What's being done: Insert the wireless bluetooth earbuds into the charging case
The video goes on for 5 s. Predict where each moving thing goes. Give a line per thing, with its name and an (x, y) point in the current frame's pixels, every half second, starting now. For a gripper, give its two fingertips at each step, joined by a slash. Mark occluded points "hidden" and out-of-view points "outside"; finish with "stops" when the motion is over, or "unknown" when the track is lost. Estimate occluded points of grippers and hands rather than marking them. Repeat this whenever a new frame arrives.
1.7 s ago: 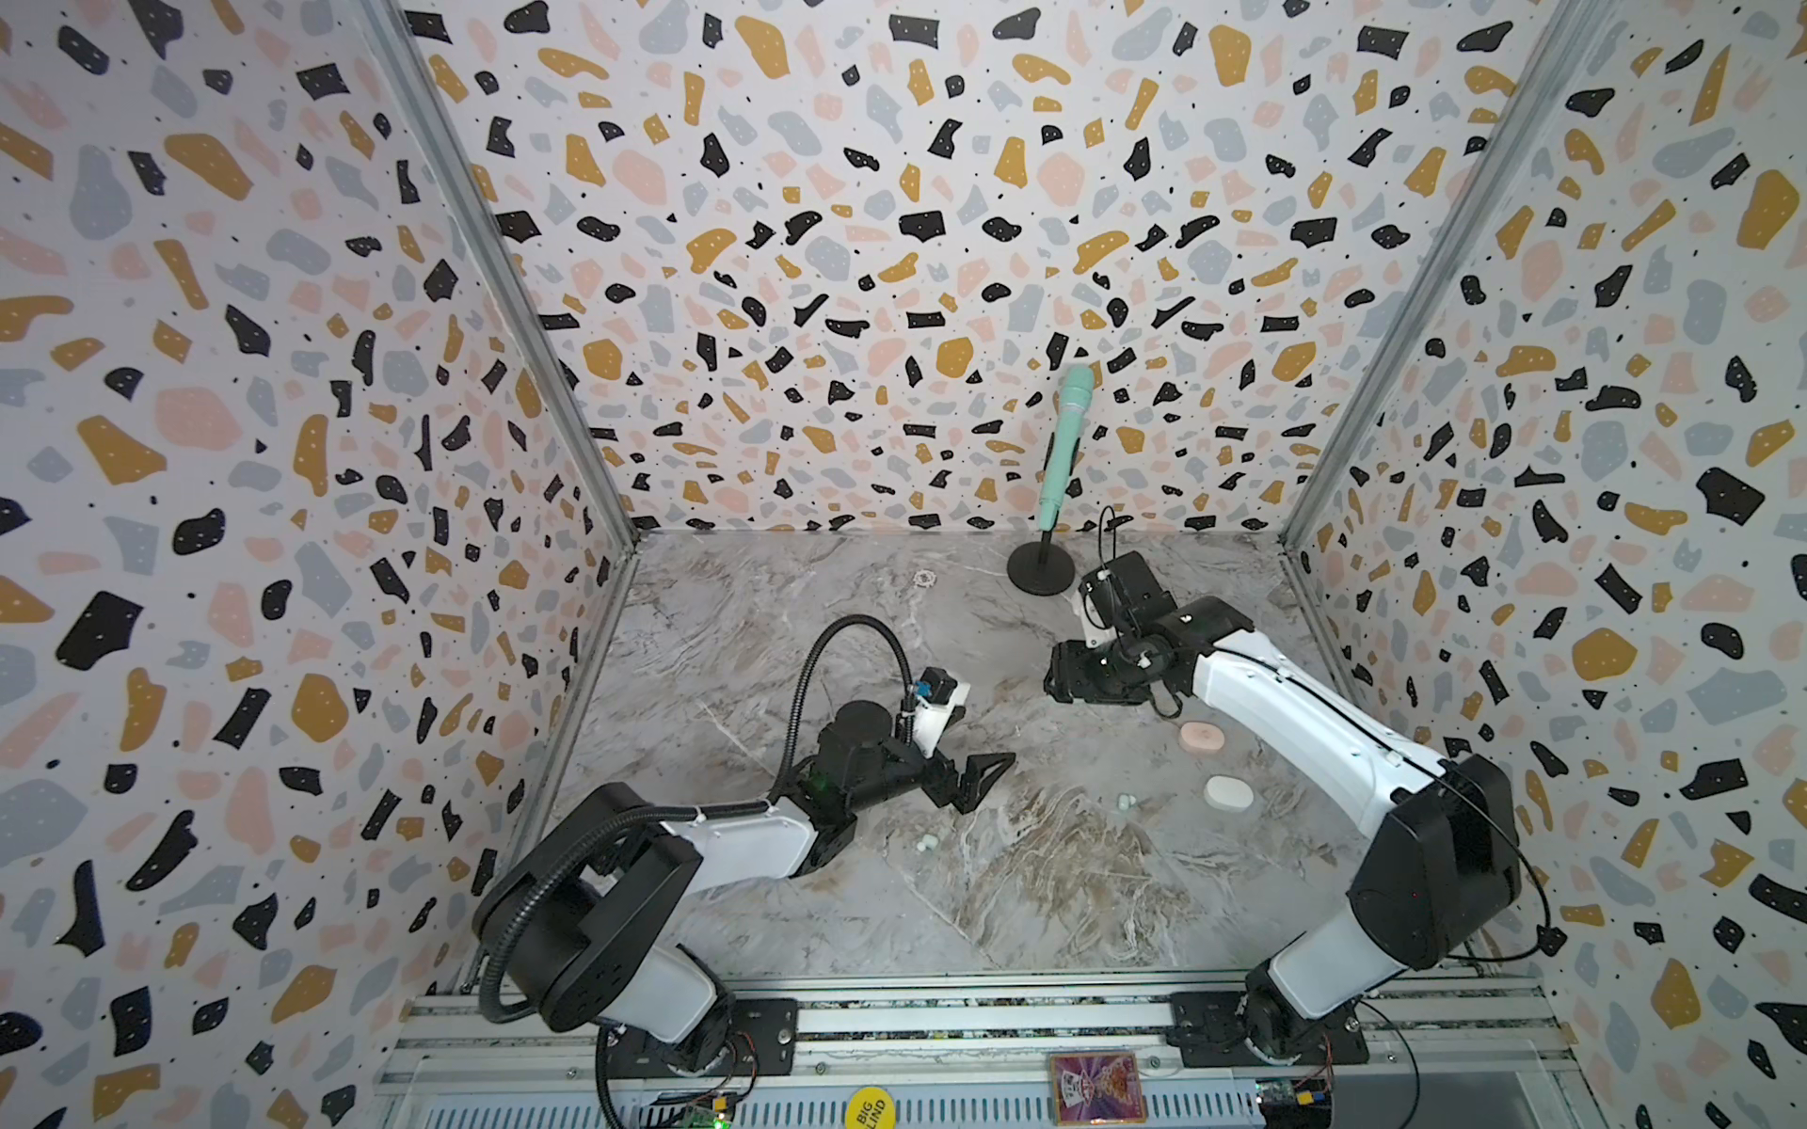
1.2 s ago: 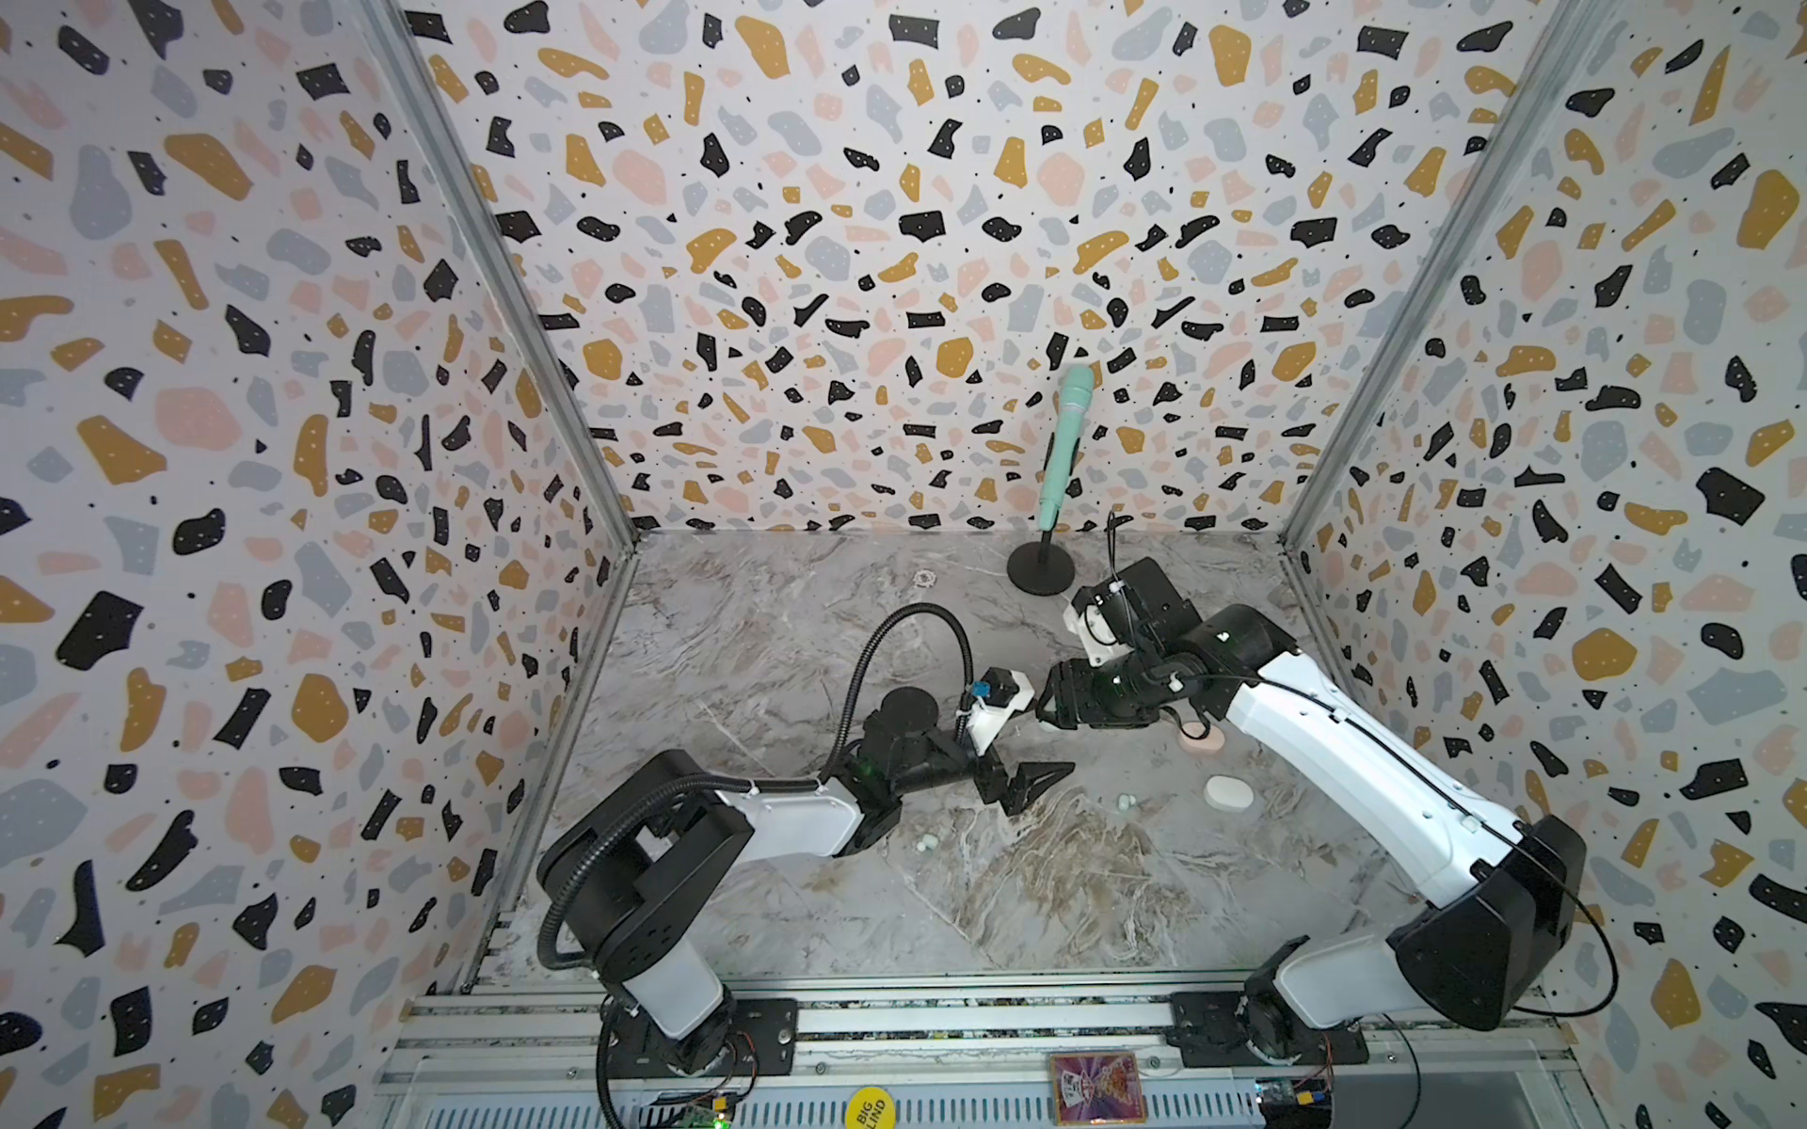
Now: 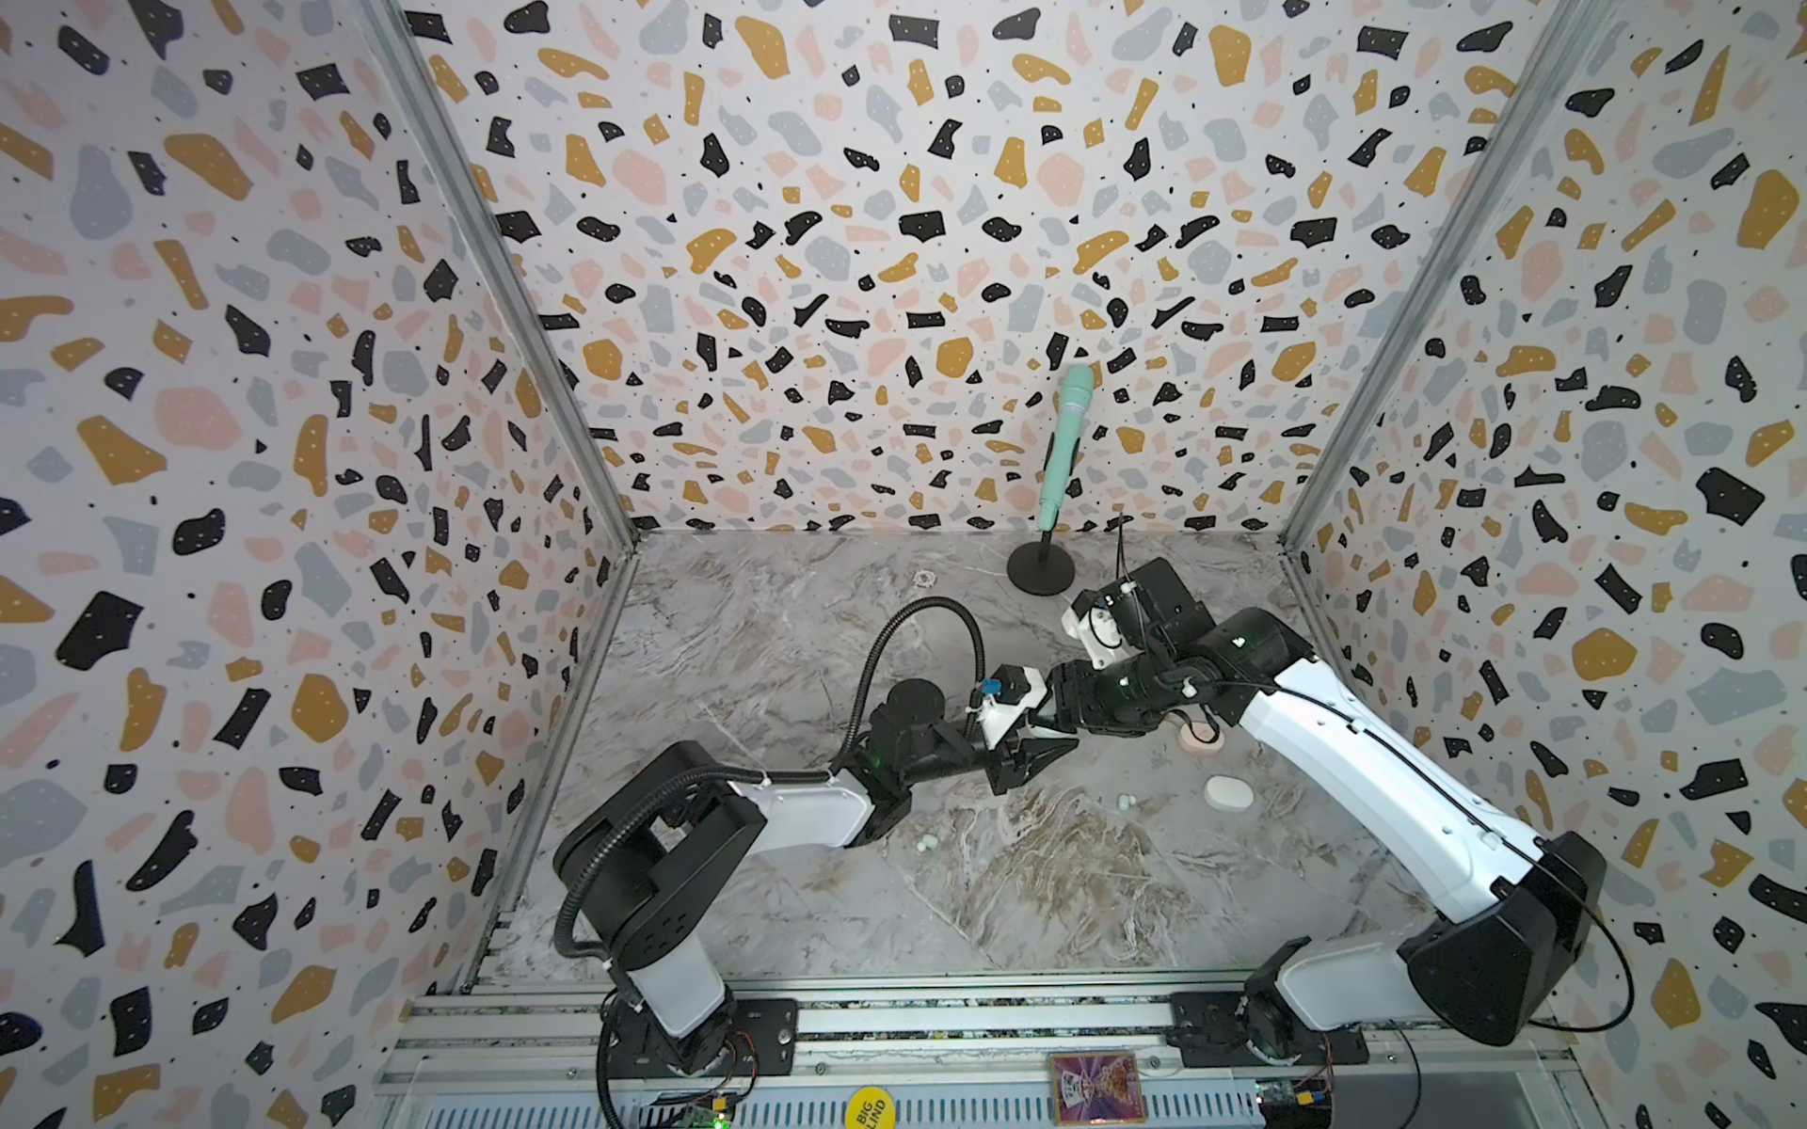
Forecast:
robot's left gripper: (1063, 711)/(1078, 745) (1064, 712)/(1078, 745) (1064, 711)/(1078, 744) (1063, 714)/(1077, 750) (1064, 713)/(1078, 751) (1064, 717)/(1077, 753) (1064, 719)/(1076, 751) (1064, 726)/(1076, 757) (1064, 744)/(1072, 775) (1064, 758)/(1070, 789) (1062, 762)/(1068, 792)
robot's right gripper: (1030, 718)/(1070, 721) (1030, 718)/(1069, 721) (1030, 718)/(1069, 722) (1029, 719)/(1067, 723) (1028, 719)/(1067, 724) (1028, 722)/(1067, 726) (1027, 723)/(1066, 728) (1038, 708)/(1090, 716) (1069, 747)/(1124, 718) (1051, 776)/(1091, 722) (1045, 770)/(1085, 715)

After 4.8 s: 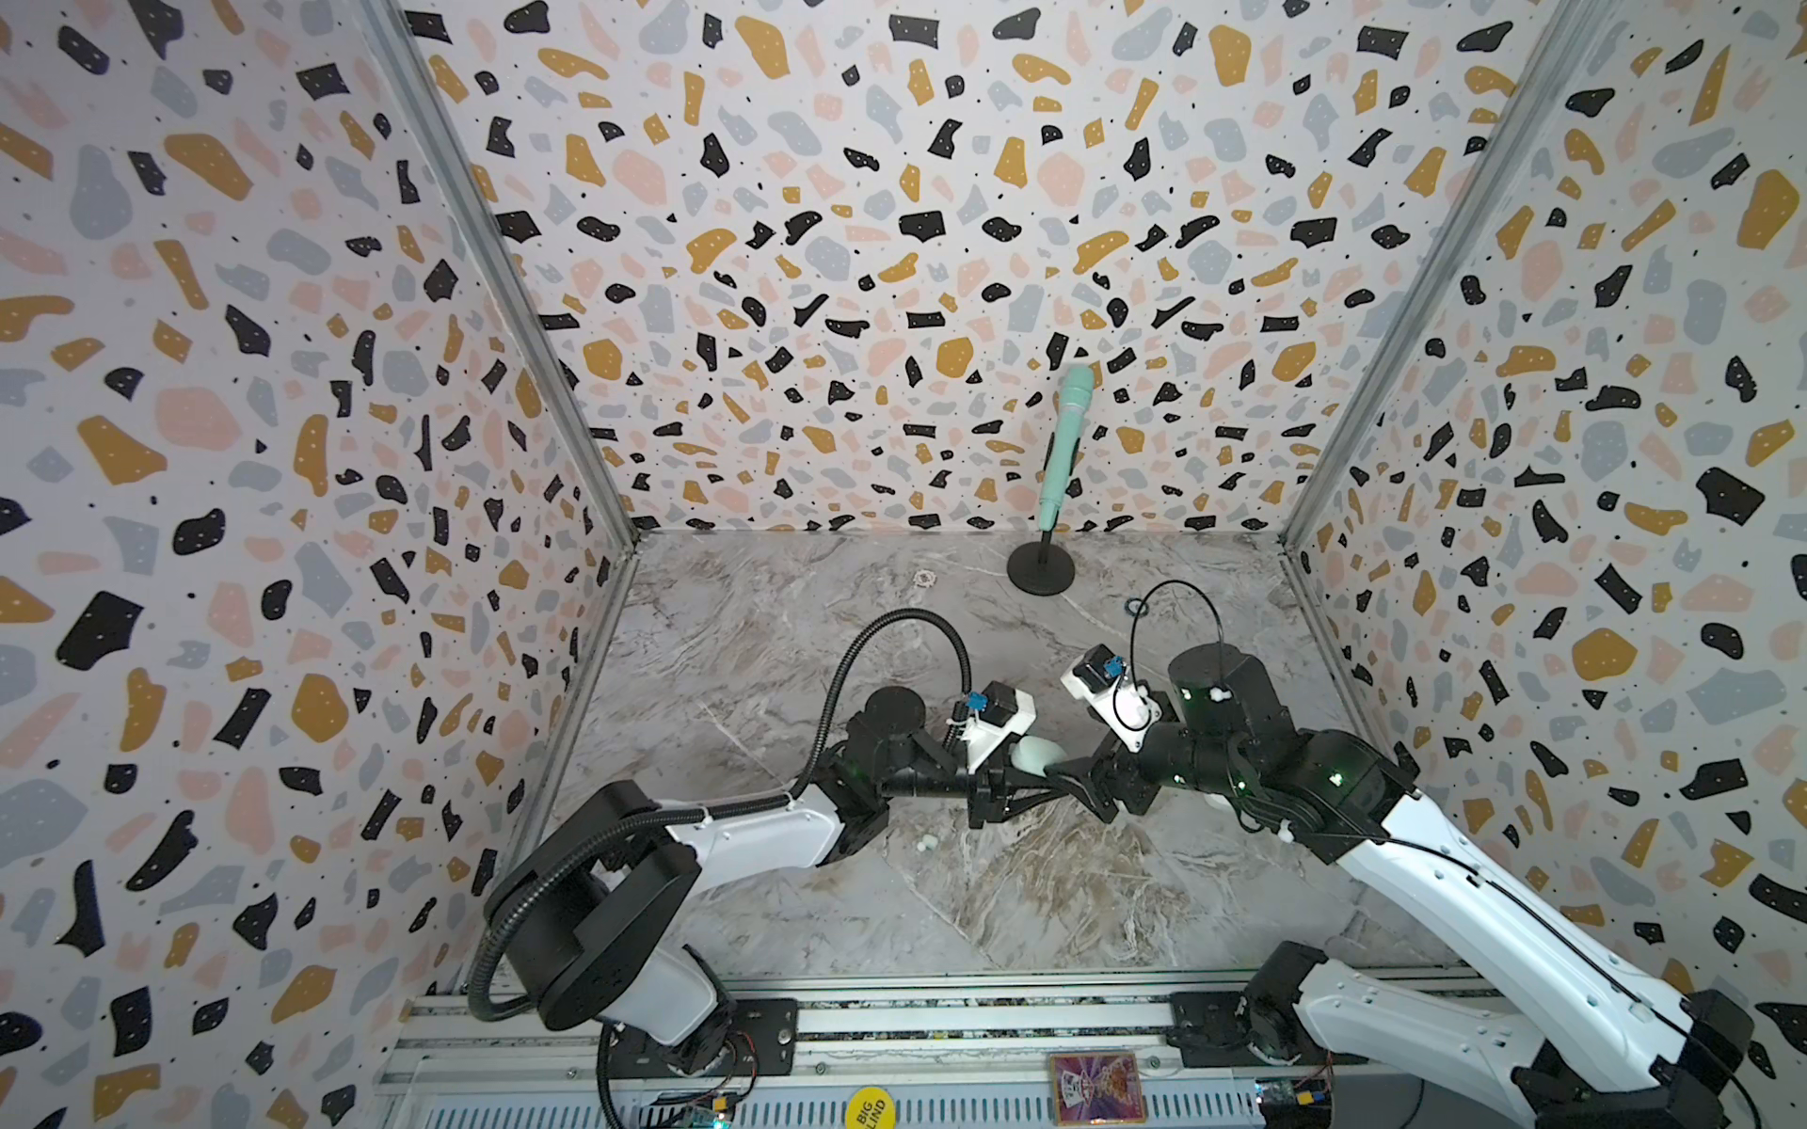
mint green charging case: (1036, 756) (1033, 755) (1034, 752) (1035, 741) (1031, 723) (1026, 724) stops
robot's left gripper: (1063, 761)/(1069, 791) (1058, 760)/(1065, 789) (1059, 765)/(1066, 795) (1061, 757)/(1067, 787) (1051, 737)/(1059, 765) (1043, 739)/(1051, 766) stops
robot's right gripper: (1047, 772)/(1087, 716) (1044, 765)/(1086, 711) (1058, 730)/(1107, 685) (1064, 726)/(1120, 682) (1101, 745)/(1165, 737) (1096, 806)/(1150, 820) (1079, 794)/(1127, 809) (1055, 766)/(1100, 779) (1071, 770)/(1119, 783) (1060, 770)/(1106, 785) (1044, 765)/(1086, 782)

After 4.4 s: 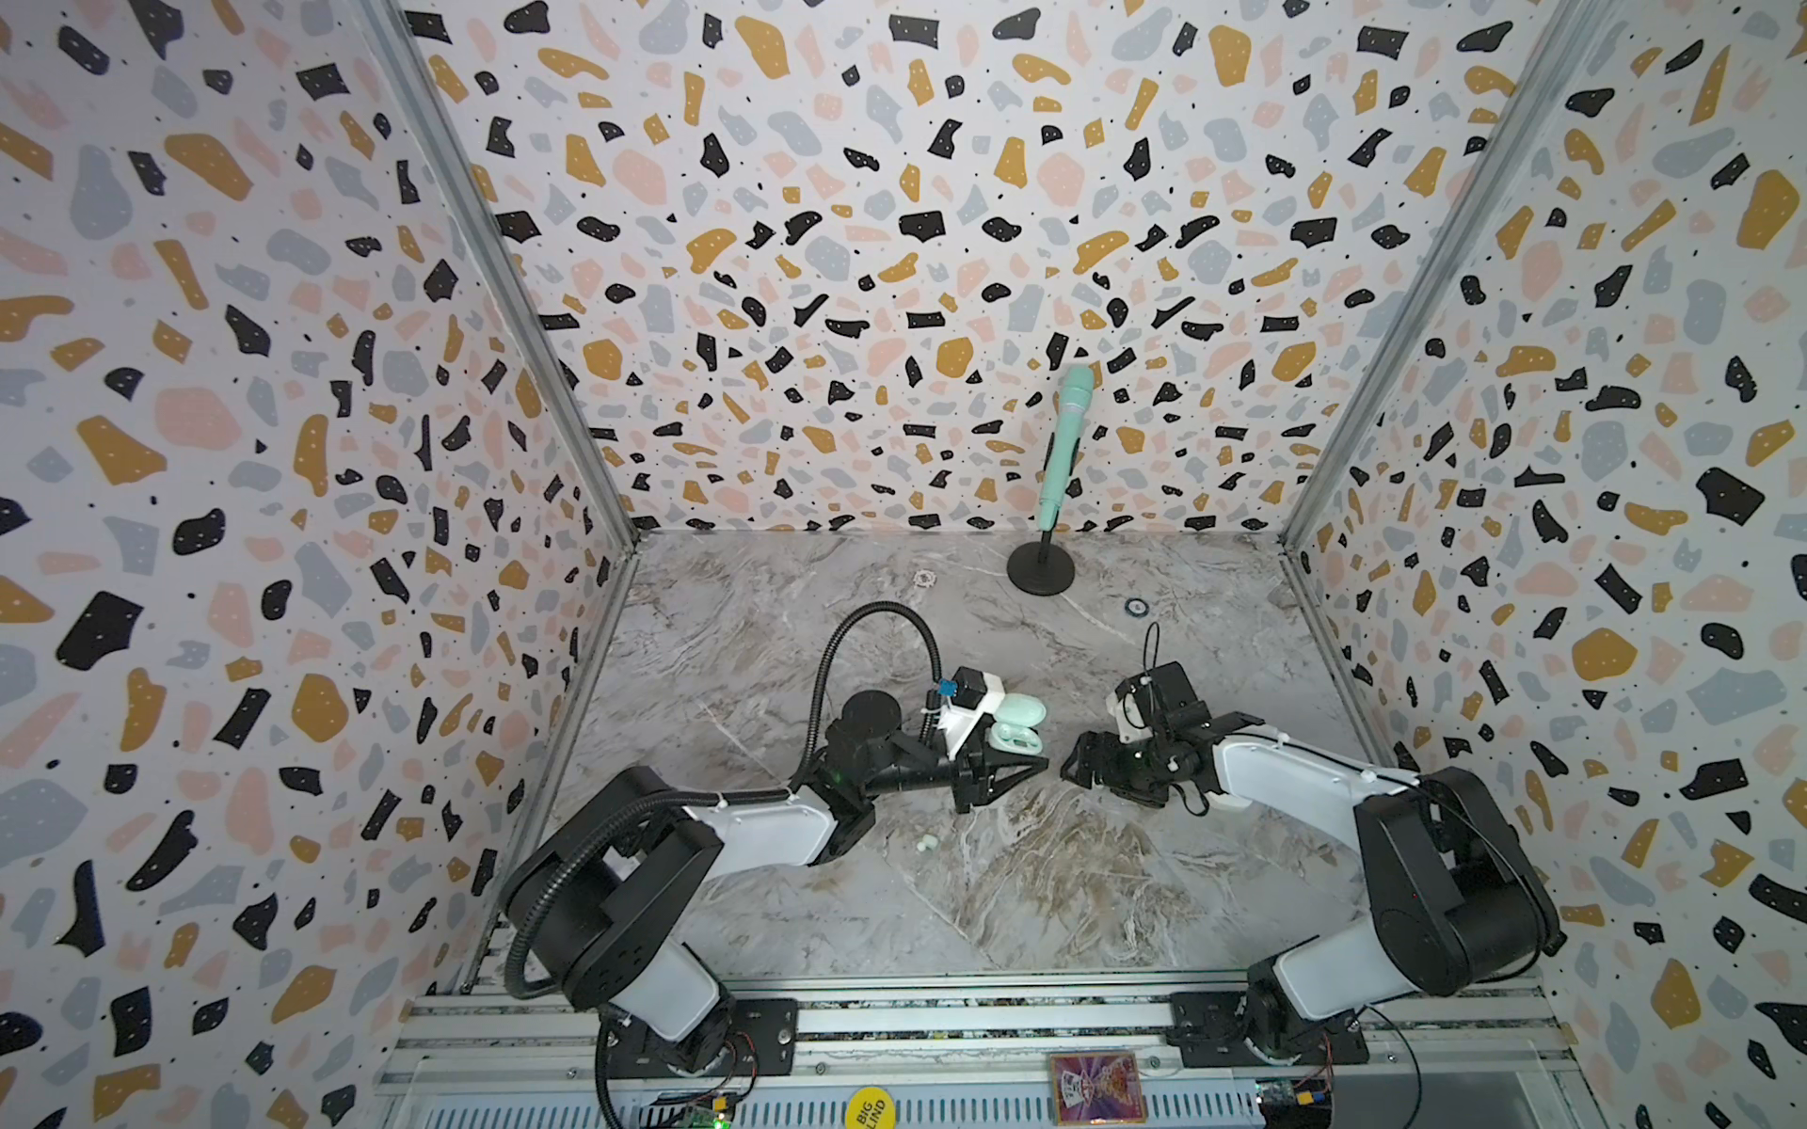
robot's right gripper: (1062, 773)/(1109, 787) (1046, 766)/(1089, 782) (1040, 755)/(1082, 771) (1053, 765)/(1088, 779) (1048, 755)/(1078, 766) (1041, 760)/(1067, 767) (1049, 761)/(1071, 765) (1056, 761)/(1067, 762) (1064, 767)/(1074, 768) (1073, 711)/(1082, 713) (1075, 691)/(1081, 691)

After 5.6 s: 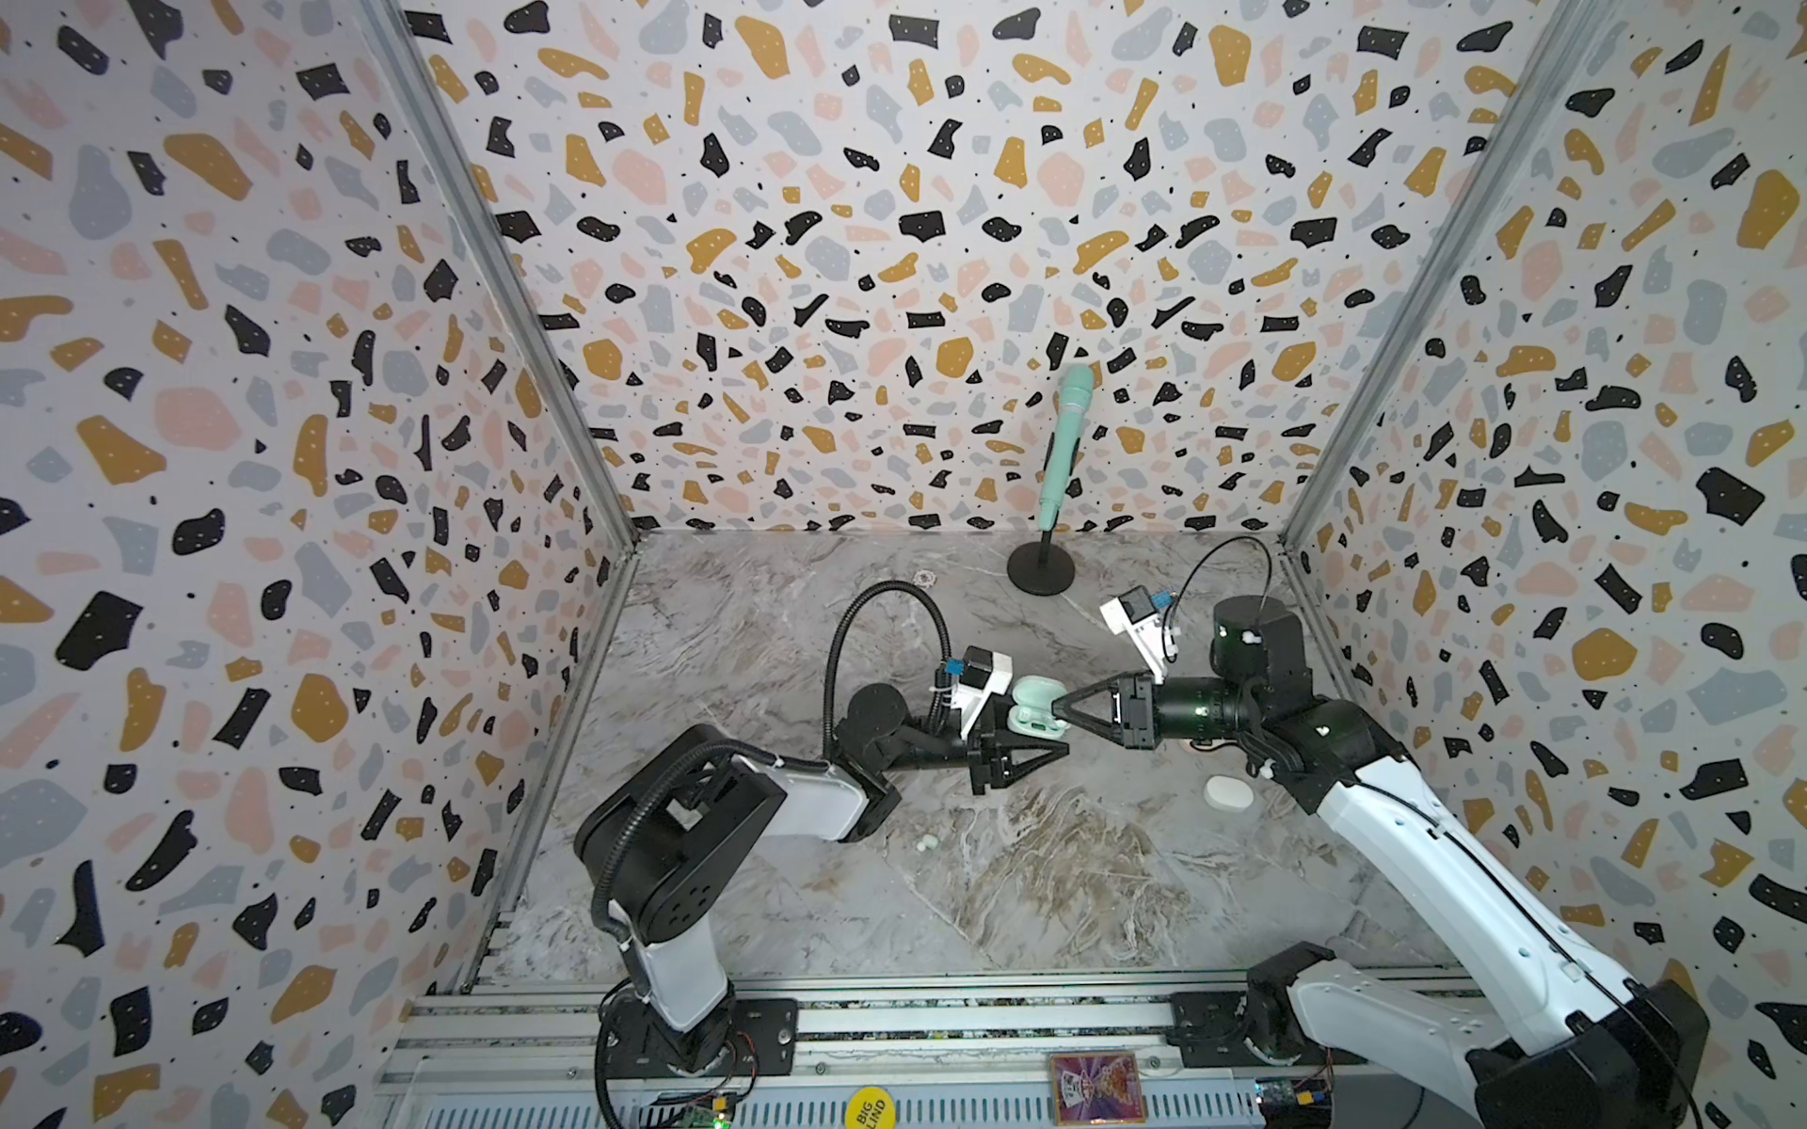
mint green charging case: (1036, 706) (1039, 708) (1039, 708) (1039, 708) (1039, 708) (1039, 706) (1039, 703) (1039, 705) (1013, 698) (936, 667) (891, 647)
mint green earbud: (1053, 708) (1050, 711) (1045, 714) (1045, 717) (1044, 716) (1042, 714) (1036, 714) (1036, 716) (1009, 709) (931, 678) (885, 658)
robot's left gripper: (1064, 722)/(1068, 749) (1070, 727)/(1072, 754) (1071, 726)/(1073, 755) (1070, 725)/(1073, 755) (1072, 727)/(1075, 757) (1071, 724)/(1074, 754) (1070, 722)/(1074, 752) (1070, 723)/(1074, 752) (1049, 712)/(1054, 743) (954, 673)/(968, 698) (900, 644)/(919, 665)
robot's right gripper: (1054, 707)/(1057, 706) (1049, 710)/(1051, 708) (1043, 713)/(1046, 712) (1044, 717)/(1047, 715) (1044, 717)/(1049, 716) (1043, 709)/(1051, 707) (1034, 707)/(1047, 704) (1040, 704)/(1058, 701) (1042, 732)/(1061, 722) (998, 843)/(1025, 825) (951, 851)/(981, 827)

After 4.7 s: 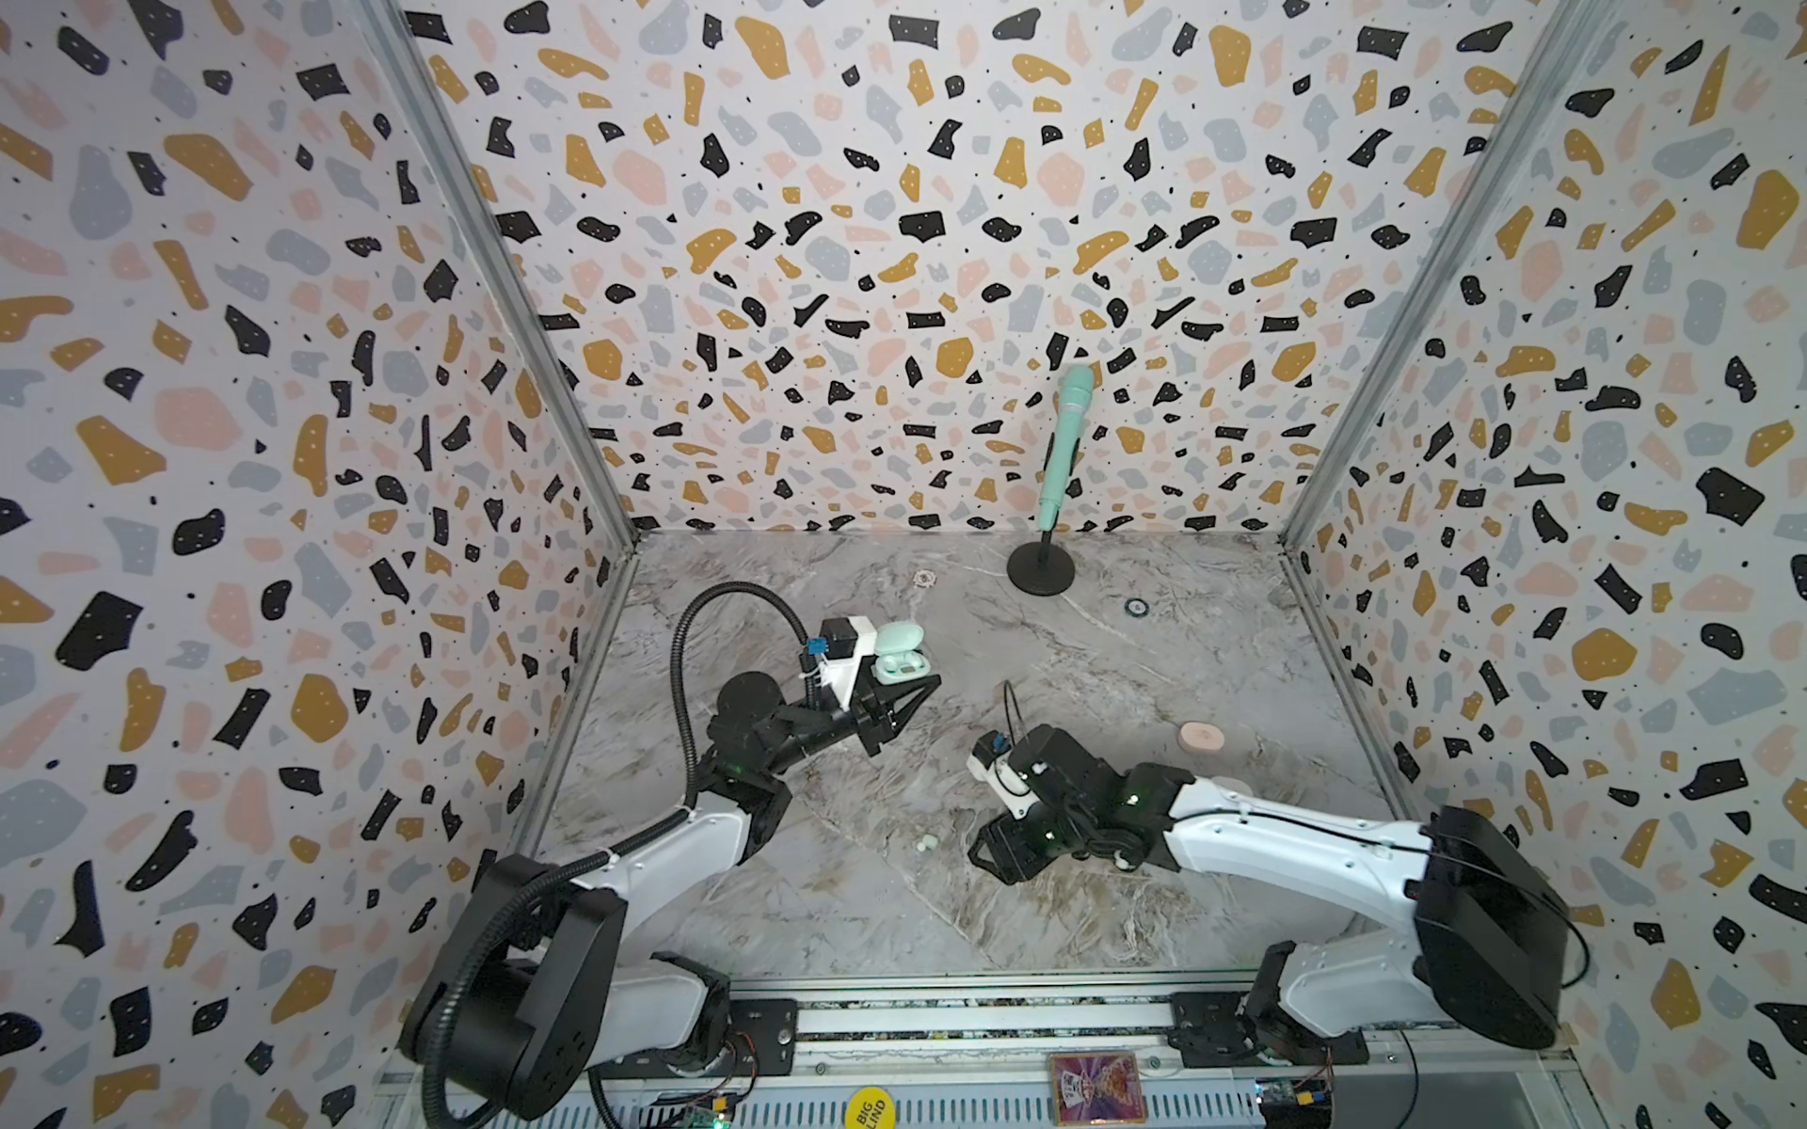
mint green charging case: (901, 652) (883, 642) (875, 638) (872, 636) (864, 634) (854, 633) (846, 632) (841, 632) (844, 634) (871, 640) (933, 640)
mint green earbud: (895, 663) (877, 653) (870, 649) (866, 647) (858, 646) (848, 644) (842, 644) (839, 644) (840, 645) (865, 652) (928, 651)
robot's left gripper: (921, 655)/(937, 678) (894, 640)/(913, 660) (893, 643)/(913, 661) (889, 642)/(908, 660) (886, 641)/(907, 658) (874, 637)/(895, 653) (864, 638)/(886, 653) (861, 637)/(882, 652) (862, 638)/(883, 652) (880, 646)/(899, 661) (956, 649)/(971, 668)
robot's right gripper: (972, 855)/(1002, 833) (946, 853)/(973, 826) (936, 850)/(961, 820) (933, 831)/(958, 801) (944, 821)/(973, 796) (908, 809)/(932, 799) (908, 828)/(927, 821) (913, 833)/(926, 827) (916, 833)/(925, 829) (946, 804)/(955, 801) (996, 738)/(1004, 738)

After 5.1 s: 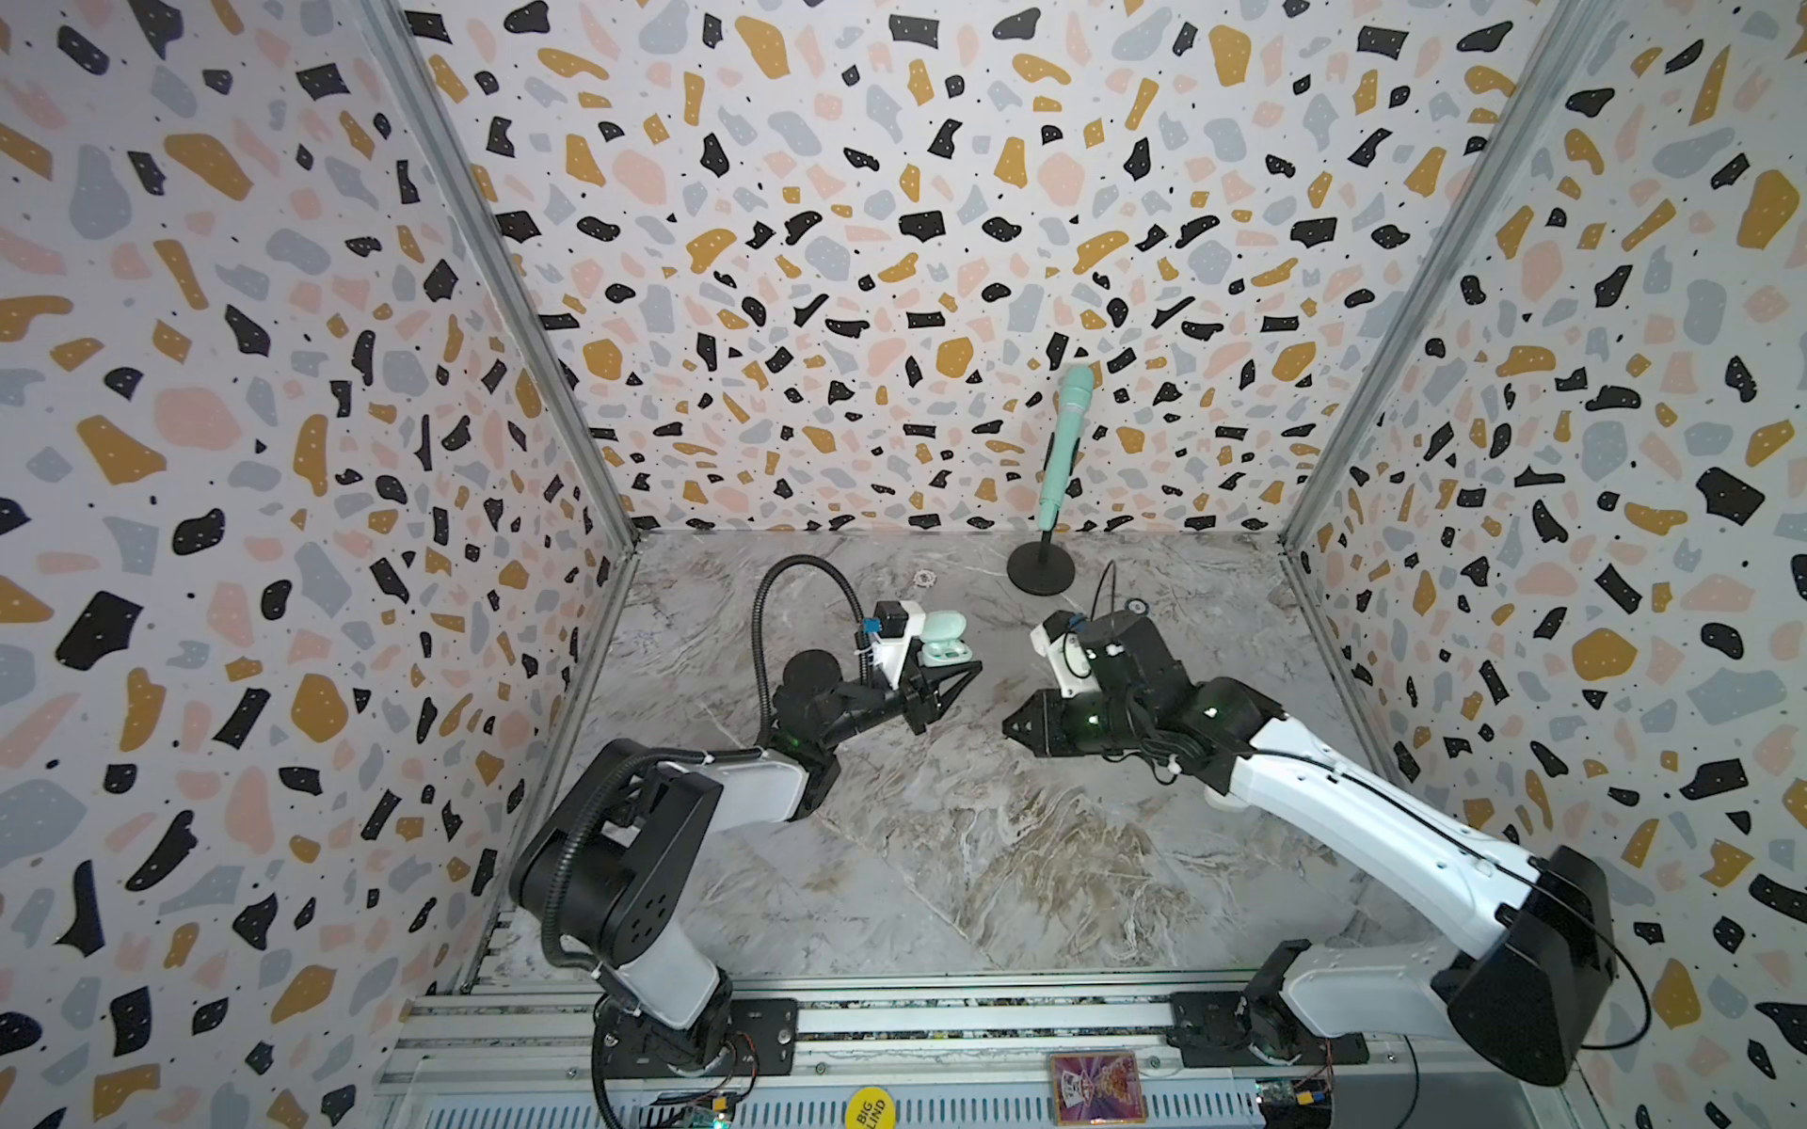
mint green charging case: (943, 638) (999, 669) (1031, 677) stops
mint green earbud: (937, 649) (991, 680) (1022, 689) hidden hidden hidden hidden (1025, 692) stops
robot's left gripper: (966, 648)/(981, 667) (1023, 678)/(1035, 703) (1056, 683)/(1066, 711) stops
robot's right gripper: (1004, 728)/(1011, 728) (1030, 689)/(1037, 690) (1020, 667)/(1025, 667) (1017, 681)/(1022, 681) (1015, 678)/(1020, 679) (1015, 678)/(1020, 679) (1015, 677)/(1020, 677) (1016, 678)/(1025, 679) (1033, 684)/(1049, 686) (1045, 625)/(1079, 629) (1032, 642)/(1049, 642)

